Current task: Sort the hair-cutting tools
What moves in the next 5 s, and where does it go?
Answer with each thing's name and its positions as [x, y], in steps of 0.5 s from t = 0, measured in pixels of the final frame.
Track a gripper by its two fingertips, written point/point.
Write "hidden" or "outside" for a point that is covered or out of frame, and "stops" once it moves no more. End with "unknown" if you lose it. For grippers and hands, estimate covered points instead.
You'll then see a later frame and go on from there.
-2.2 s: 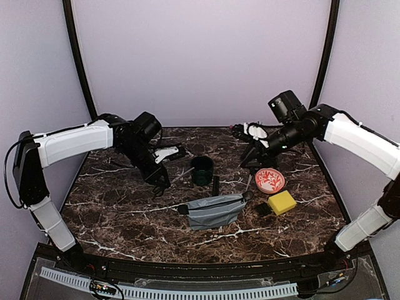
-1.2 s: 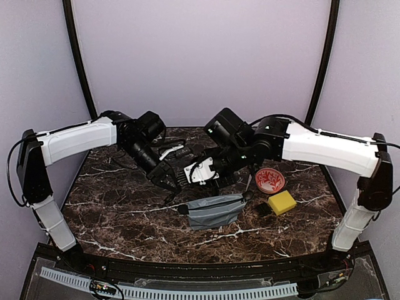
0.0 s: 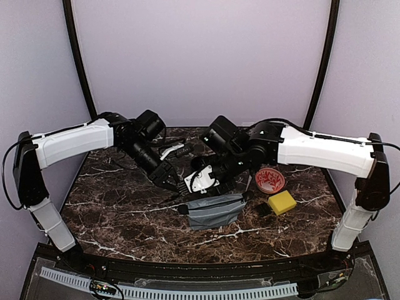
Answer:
black-handled scissors: [186, 191] [208, 193] [226, 195] [220, 200] [215, 204] [212, 206] [215, 203] [213, 207] hidden hidden hidden
robot's left gripper: [180, 188]/[182, 191] [170, 199]/[177, 201] [182, 206]/[188, 204] [185, 209]/[188, 208] [185, 211]/[186, 210] [184, 211]/[185, 211] [184, 210]/[185, 210] [185, 210]/[185, 209] [185, 209]/[185, 209] [184, 209]/[185, 209] [180, 206]/[184, 205]
robot's right gripper: [202, 185]/[202, 184] [240, 181]/[240, 180] [243, 191]/[243, 190] [238, 192]/[238, 191] [227, 199]/[227, 198] [227, 201]/[227, 200] [234, 195]/[234, 194] [228, 200]/[228, 199] [223, 205]/[223, 204] [224, 209]/[222, 202] [241, 179]/[241, 171]

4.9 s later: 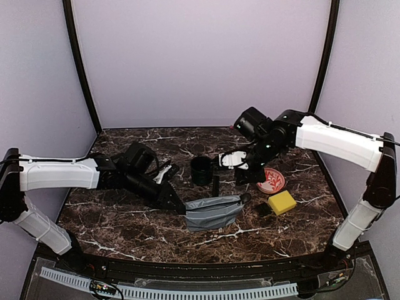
black-handled scissors: [251, 176] [251, 176] [251, 176] [251, 176] [252, 175] [250, 174] [243, 169] [234, 157] [225, 155] [219, 158] [218, 158]
robot's left gripper: [181, 208]/[183, 208] [173, 190]/[180, 190] [170, 190]/[178, 191] [170, 191]/[177, 192] [172, 195]/[179, 196] [172, 197]/[179, 198] [170, 192]/[178, 193] [192, 169]/[200, 169] [210, 154]/[218, 150] [214, 152]/[218, 151] [219, 152]/[220, 151]
robot's right gripper: [237, 184]/[237, 176] [250, 163]/[254, 157] [247, 165]/[249, 162] [247, 166]/[249, 164] [249, 169]/[252, 167] [249, 169]/[250, 168] [241, 158]/[241, 158] [231, 135]/[231, 134] [217, 139]/[218, 139] [213, 141]/[213, 140] [212, 142]/[217, 138]

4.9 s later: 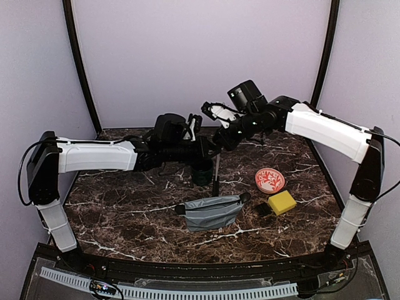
black-handled scissors: [218, 158] [211, 161] [208, 167] [213, 172] [219, 178] [227, 183] [231, 185] [224, 190] [222, 190] [226, 189] [220, 195]
robot's left gripper: [219, 151]/[220, 151] [215, 158]/[216, 158] [205, 163]/[205, 163] [217, 174]/[218, 175] [224, 174]/[224, 175] [234, 181]/[234, 182] [243, 182]/[243, 183] [232, 192]/[233, 193] [224, 188]/[224, 189] [237, 185]/[238, 186] [227, 197]/[227, 198]
robot's right gripper: [214, 141]/[214, 140] [247, 128]/[254, 121] [259, 177]/[264, 169] [251, 201]/[254, 196] [245, 202]/[246, 201] [247, 197]/[247, 197] stops

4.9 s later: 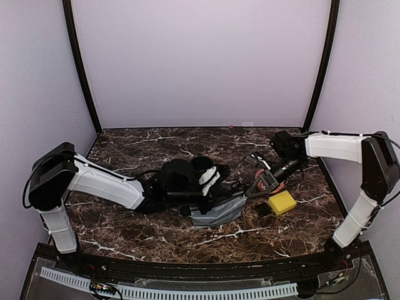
black-handled scissors: [222, 195] [216, 197] [216, 199] [219, 202] hidden hidden hidden hidden hidden hidden hidden
black clipper guard: [263, 209] [263, 209] [263, 209] [263, 209] [263, 209] [263, 209] [263, 209] [263, 209] [263, 212] [263, 214] [255, 207]
robot's left gripper: [231, 194]/[231, 195] [221, 198]/[221, 200] [219, 201]/[220, 202] [219, 205]/[220, 207] [219, 203]/[222, 209] [209, 161]/[221, 176] [173, 144]/[191, 157] [167, 152]/[185, 164] [165, 154]/[183, 164] [169, 154]/[184, 163] [199, 178]/[203, 198]
robot's right gripper: [249, 195]/[249, 195] [249, 194]/[250, 194] [250, 194]/[250, 194] [250, 194]/[250, 194] [250, 195]/[250, 195] [259, 189]/[261, 184] [272, 204]/[270, 188] [267, 214]/[260, 196] [266, 220]/[260, 205] [267, 222]/[263, 210] [253, 211]/[249, 200]

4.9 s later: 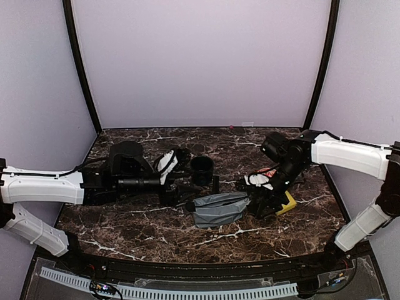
black clipper guard: [256, 209] [244, 193] [242, 193] [242, 194] [238, 194] [233, 194] [228, 194] [231, 197] hidden hidden hidden
robot's left gripper: [193, 173]/[200, 191] [221, 180]/[223, 200] [241, 180]/[241, 198] [244, 191]/[242, 205] [242, 194]/[242, 198] [230, 197]/[230, 199] [232, 187]/[233, 189] [234, 190]/[235, 192] [233, 191]/[234, 193] stops
robot's right gripper: [257, 217]/[254, 206] [244, 199]/[238, 189] [246, 202]/[238, 193] [246, 203]/[239, 194] [247, 205]/[238, 192] [254, 190]/[256, 182] [253, 193]/[257, 189] [253, 191]/[254, 191] stops

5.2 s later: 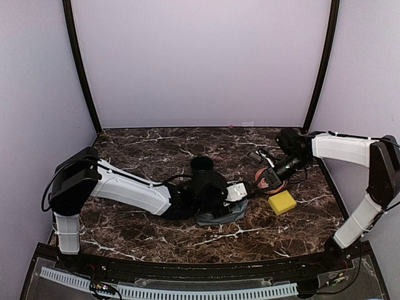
grey zippered pouch: [221, 208] [221, 207] [221, 206] [216, 209] [203, 218] [183, 215] [173, 216] stops
long black comb: hidden hidden [216, 194] [216, 194] [216, 194] [216, 194] [216, 194] [216, 194] [216, 194] [220, 194] [229, 189]
robot's left gripper: [233, 191]/[236, 199] [218, 166]/[229, 183] [181, 187]/[194, 193] [189, 208]/[193, 209] [171, 210]/[171, 210] [145, 214]/[146, 214] [132, 205]/[143, 206] [124, 190]/[136, 191] [126, 189]/[137, 189] [128, 188]/[139, 189] [131, 188]/[143, 189]
robot's right gripper: [252, 191]/[252, 191] [252, 192]/[252, 192] [252, 192]/[252, 191] [252, 191]/[252, 191] [245, 209]/[245, 209] [229, 203]/[230, 201] [225, 191]/[228, 186] [210, 202]/[214, 193] [209, 207]/[214, 195] [227, 203]/[233, 190] [235, 198]/[242, 188]

